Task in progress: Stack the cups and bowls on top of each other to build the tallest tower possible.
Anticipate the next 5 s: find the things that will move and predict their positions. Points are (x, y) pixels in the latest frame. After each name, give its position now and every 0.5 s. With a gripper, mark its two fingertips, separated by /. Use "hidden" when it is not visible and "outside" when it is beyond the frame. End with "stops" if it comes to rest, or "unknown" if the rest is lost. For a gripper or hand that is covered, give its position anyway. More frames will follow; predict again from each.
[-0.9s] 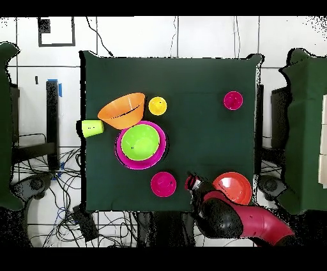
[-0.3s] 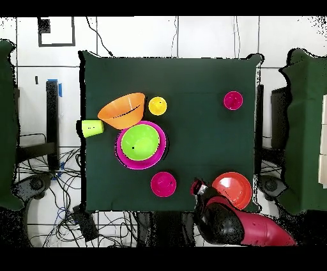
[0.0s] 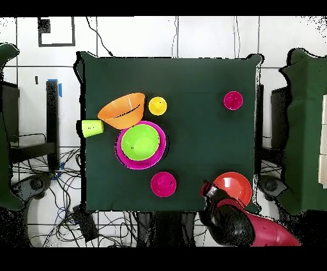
red bowl: (232, 190) (232, 190) (232, 190) (232, 190) (232, 191) (235, 192) (237, 193) (237, 193) (241, 194) (250, 196) (257, 194)
gripper: (209, 180)/(217, 186) (216, 182)/(223, 188) (213, 185)/(220, 189) (210, 185)/(217, 189) (210, 186)/(217, 190) (212, 187)/(219, 191) (214, 187)/(219, 190) (215, 187)/(219, 190) (220, 187)/(223, 188) (236, 186)/(236, 186) (250, 185)/(250, 185)

